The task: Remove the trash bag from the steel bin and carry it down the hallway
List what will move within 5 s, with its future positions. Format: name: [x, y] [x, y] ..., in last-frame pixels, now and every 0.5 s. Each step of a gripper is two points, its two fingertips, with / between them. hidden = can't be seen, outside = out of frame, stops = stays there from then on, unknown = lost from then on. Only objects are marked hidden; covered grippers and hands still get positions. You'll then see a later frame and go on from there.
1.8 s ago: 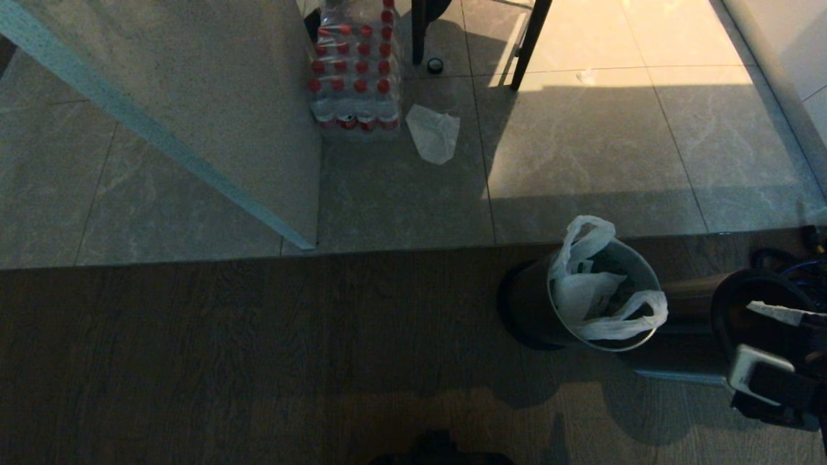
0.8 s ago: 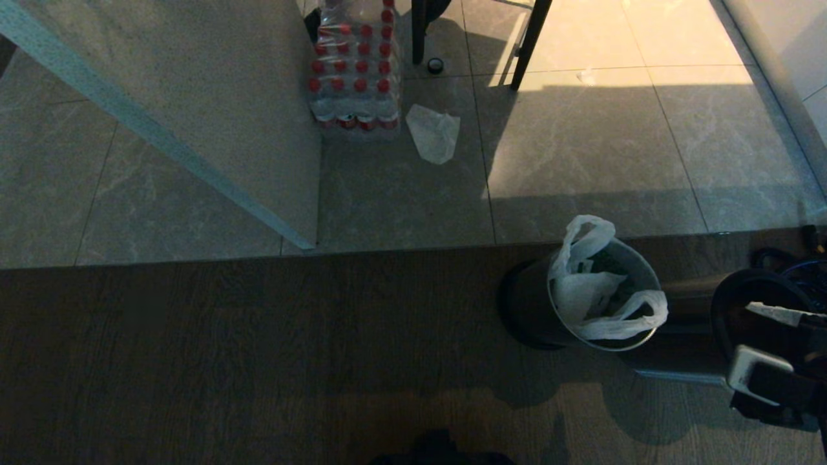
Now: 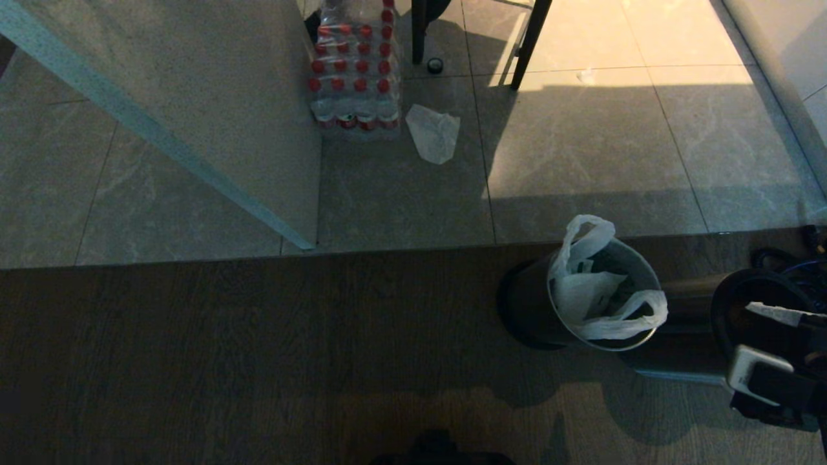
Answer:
robot's right gripper: [722, 381]/[745, 308] [722, 381]/[745, 308] [722, 381]/[745, 308] [722, 381]/[745, 308] [722, 381]/[745, 308] [720, 331]/[763, 262] outside [786, 308]/outside [762, 392]/outside [735, 395]/[740, 311] [650, 345]/[661, 280]

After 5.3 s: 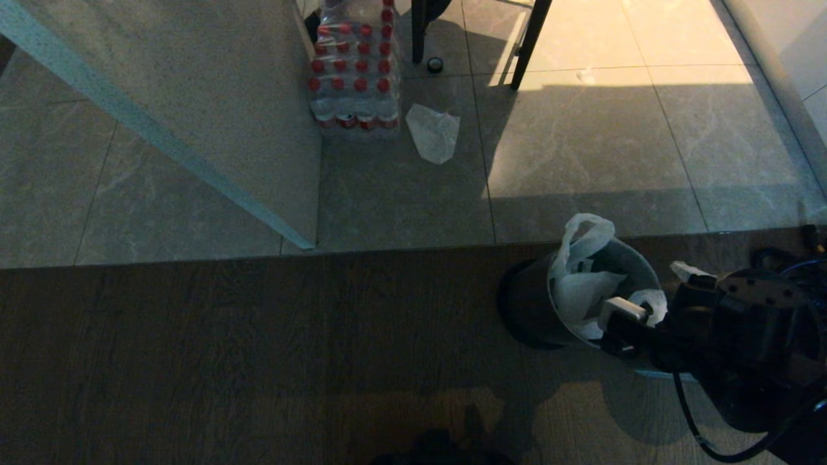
white plastic trash bag with green print: [602, 284] [596, 280] [590, 277] [586, 274] [584, 272] [582, 270] stops
robot's right gripper: [650, 327]/[669, 266] [618, 314]/[635, 257] [600, 301]/[613, 247] [597, 261]/[612, 208] [579, 229]/[597, 179] [589, 223]/[610, 170] [566, 232]/[585, 179] [560, 226]/[580, 176] [559, 216]/[581, 167] [557, 203]/[572, 172] [562, 192]/[563, 191]

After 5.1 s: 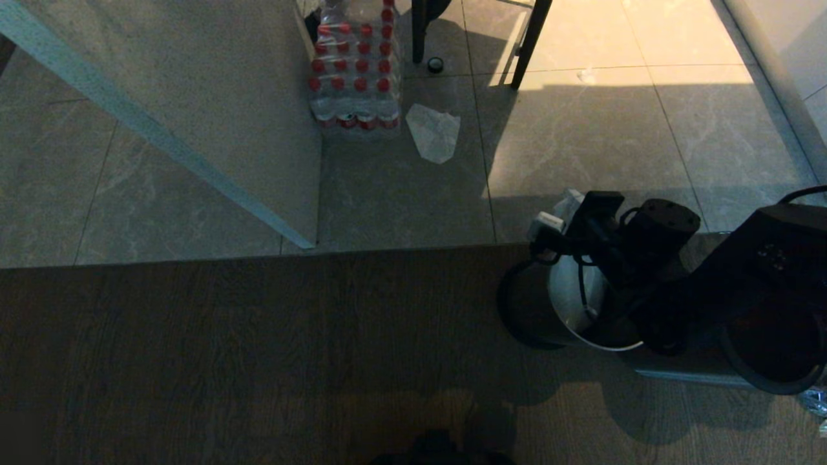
white plastic trash bag with green print: [578, 266] [595, 265] [645, 266] [698, 250] [734, 199] [782, 179] [811, 132] hidden hidden [819, 161] [808, 230]
robot's right gripper: [563, 191]/[564, 189] [605, 169]/[606, 168] [710, 176]/[712, 174] outside outside stops

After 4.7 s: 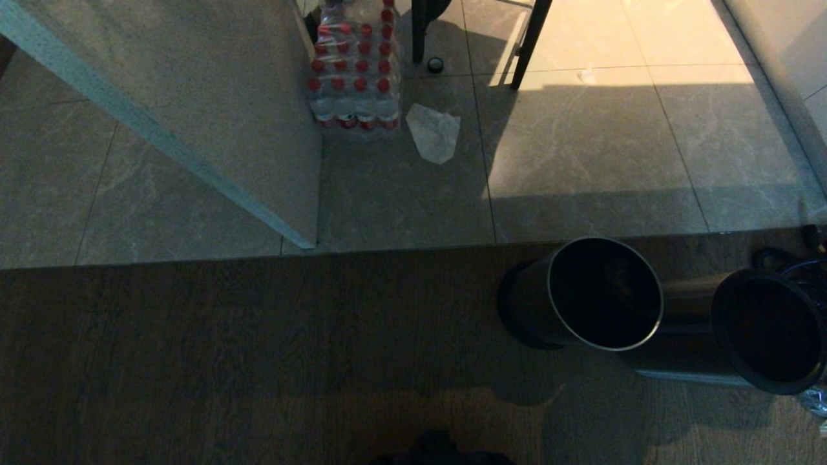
white plastic trash bag with green print: hidden [807, 234] [798, 299] [761, 322] [737, 346] [709, 379] [673, 435] [684, 419] [704, 422] [720, 426] [668, 442]

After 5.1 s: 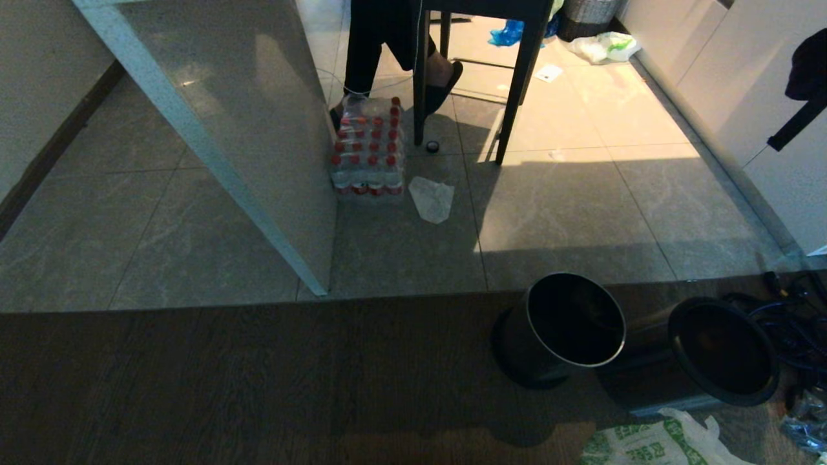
white plastic trash bag with green print: [662, 444] [690, 444] [662, 458] hidden hidden hidden hidden hidden hidden hidden hidden

